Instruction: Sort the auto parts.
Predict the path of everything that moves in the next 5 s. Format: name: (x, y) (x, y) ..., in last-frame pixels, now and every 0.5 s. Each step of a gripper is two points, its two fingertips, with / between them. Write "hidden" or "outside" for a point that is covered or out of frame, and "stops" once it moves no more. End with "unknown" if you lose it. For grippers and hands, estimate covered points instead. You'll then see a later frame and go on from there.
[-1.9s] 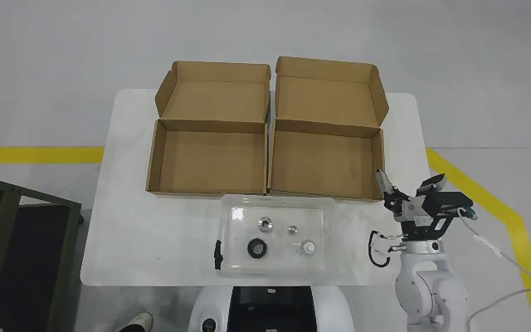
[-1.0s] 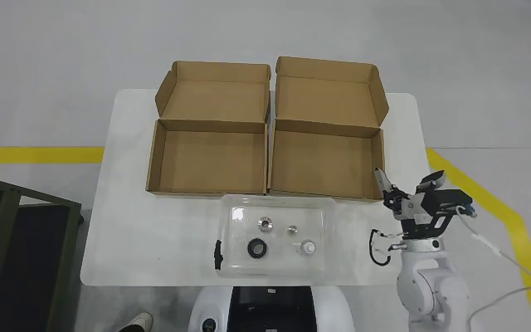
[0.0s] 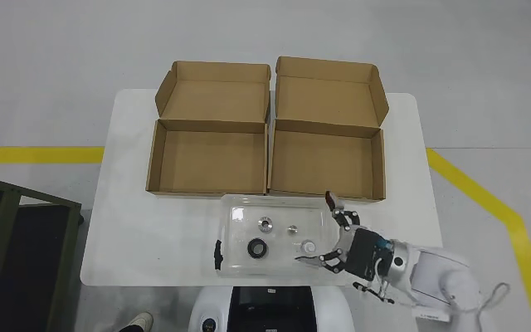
small white plastic bottle: (305, 247) (305, 247) (305, 247) (305, 247) (305, 247) (305, 247) (307, 248) (309, 220) (310, 202) (311, 183) (308, 168)
robot's right gripper: (296, 260)/(322, 194) (291, 281)/(306, 213) (304, 276)/(316, 213) (305, 274)/(314, 215) (302, 263)/(307, 225) (299, 255)/(302, 236) (298, 257)/(301, 236) (304, 222)/(310, 203) (325, 176)/(330, 167) (335, 161)/(340, 155) (310, 160)/(322, 151)

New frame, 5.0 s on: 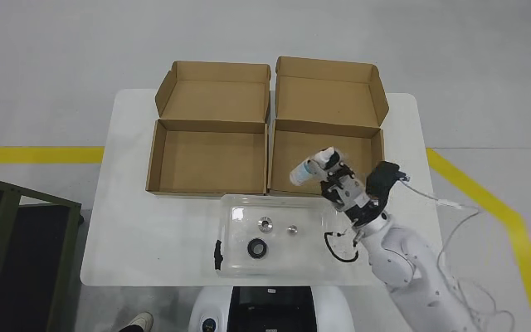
small white plastic bottle: (308, 168) (293, 164) (292, 157) (292, 155) (295, 160) stops
robot's right gripper: (310, 160)/(322, 151) (288, 158)/(300, 149) (287, 148)/(300, 140) (284, 150)/(297, 142) (278, 160)/(303, 144) (273, 166)/(315, 133) (276, 218)/(306, 162) (293, 261)/(306, 201) (293, 266)/(302, 209) (289, 254)/(296, 210) (287, 246)/(292, 217)

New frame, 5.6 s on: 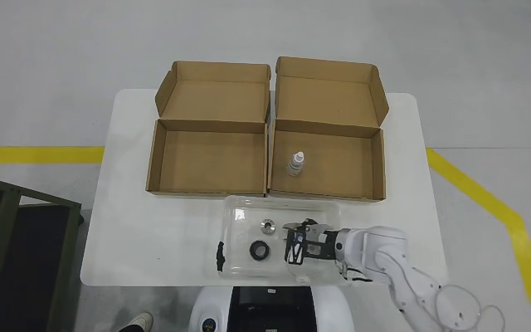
small light bulb with metal base: (291, 233) (288, 220) (301, 188) (333, 161) (329, 164) (334, 158) (329, 164) hidden hidden hidden hidden
robot's right gripper: (284, 236)/(286, 227) (274, 231)/(277, 221) (302, 177)/(308, 168) (334, 157)/(338, 152) (330, 161)/(334, 155) (334, 154)/(340, 149) (322, 157)/(329, 152) (316, 162)/(322, 158) (314, 166)/(321, 161) (304, 169)/(327, 153) (301, 185)/(340, 147)

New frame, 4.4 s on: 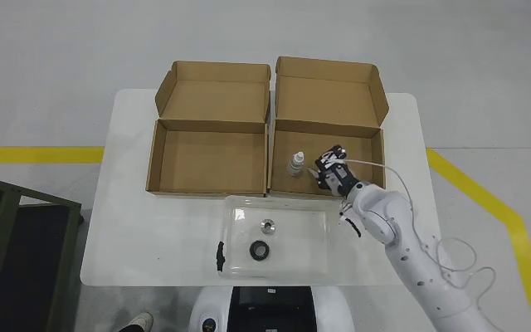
dark cylindrical bushing: (260, 251) (260, 251) (260, 251) (260, 251) (260, 251) (260, 251) (260, 251) (260, 251) (260, 251) (258, 249) (247, 250)
robot's right gripper: (307, 170)/(325, 157) (303, 182)/(341, 146) (289, 213)/(322, 161) (275, 243)/(299, 187) (274, 243)/(299, 186) (269, 275)/(274, 213) (264, 275)/(265, 220) (263, 268)/(261, 228) (262, 264)/(259, 235) (261, 262)/(258, 234) (253, 261)/(251, 237)

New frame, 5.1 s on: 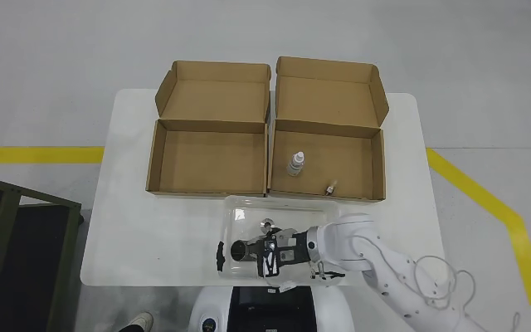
dark cylindrical bushing: (245, 251) (241, 259) (240, 260) (239, 260) (239, 261) (238, 254) (237, 247) (241, 242) stops
robot's right gripper: (250, 253)/(250, 243) (256, 251)/(256, 239) (253, 272)/(256, 230) (248, 278)/(251, 232) (242, 276)/(245, 232) (235, 265)/(237, 242) (234, 260)/(236, 237) (238, 255)/(240, 232) stops

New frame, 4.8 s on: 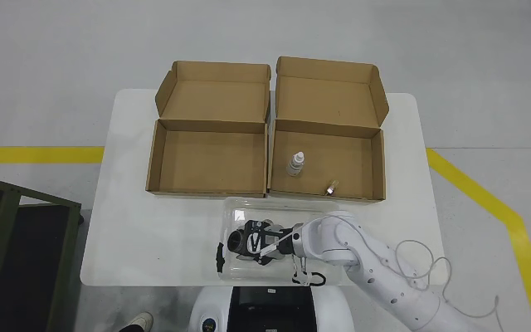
dark cylindrical bushing: (241, 242) (241, 242) (241, 242) (241, 242) (241, 242) (241, 242) (241, 242) (242, 245) (241, 252) (240, 261) (240, 261)
robot's right gripper: (238, 255)/(240, 232) (238, 255)/(240, 232) (238, 255)/(240, 232) (238, 255)/(240, 232) (238, 255)/(240, 232) (238, 255)/(240, 232) (238, 255)/(240, 232) (238, 256)/(240, 231) (238, 263)/(243, 225) (241, 275)/(248, 220) (240, 276)/(251, 219)

